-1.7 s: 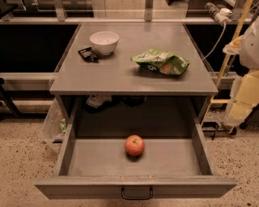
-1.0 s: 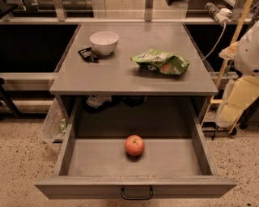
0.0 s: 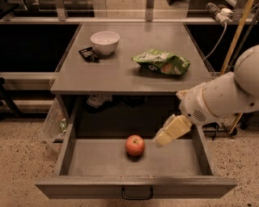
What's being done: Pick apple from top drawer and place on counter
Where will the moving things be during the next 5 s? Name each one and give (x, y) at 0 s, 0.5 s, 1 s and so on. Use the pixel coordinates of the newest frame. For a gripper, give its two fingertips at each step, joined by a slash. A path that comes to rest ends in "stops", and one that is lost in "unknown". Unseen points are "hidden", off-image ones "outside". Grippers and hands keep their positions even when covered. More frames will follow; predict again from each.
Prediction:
robot gripper: (156, 144)/(178, 94) (153, 140)/(177, 90) (147, 143)/(172, 96) (140, 151)/(164, 107) (133, 159)/(157, 118) (126, 162)/(148, 121) (121, 165)/(143, 124) (118, 164)/(138, 127) (119, 157)/(134, 131) (120, 153)/(130, 134) (120, 153)/(130, 135)

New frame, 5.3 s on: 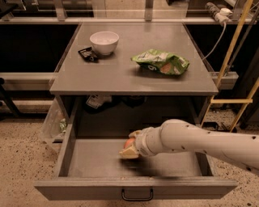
red apple: (134, 147) (134, 147) (134, 147) (133, 147) (133, 147) (134, 147) (136, 146) (134, 139) (129, 129) (127, 116) (122, 101)
robot gripper: (121, 153)/(130, 135) (121, 153)/(131, 135) (120, 154)/(132, 134) (120, 164)/(140, 130) (121, 163)/(140, 132) (123, 158)/(136, 135) (127, 156)/(138, 137) (125, 149)/(136, 129) (119, 139)/(131, 119) (116, 126)/(128, 105) (111, 112)/(123, 89)

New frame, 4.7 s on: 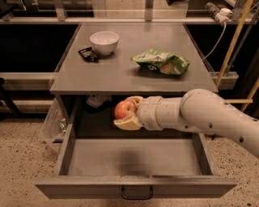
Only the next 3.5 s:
red apple: (126, 112) (120, 95) (115, 79) (113, 75) (111, 72) (110, 70) stops
robot gripper: (115, 122)/(127, 100) (109, 107)/(122, 83) (104, 92)/(117, 67) (103, 88)/(115, 65) (102, 84)/(114, 62) (100, 87)/(119, 56) (100, 92)/(124, 52) (100, 92)/(124, 52)

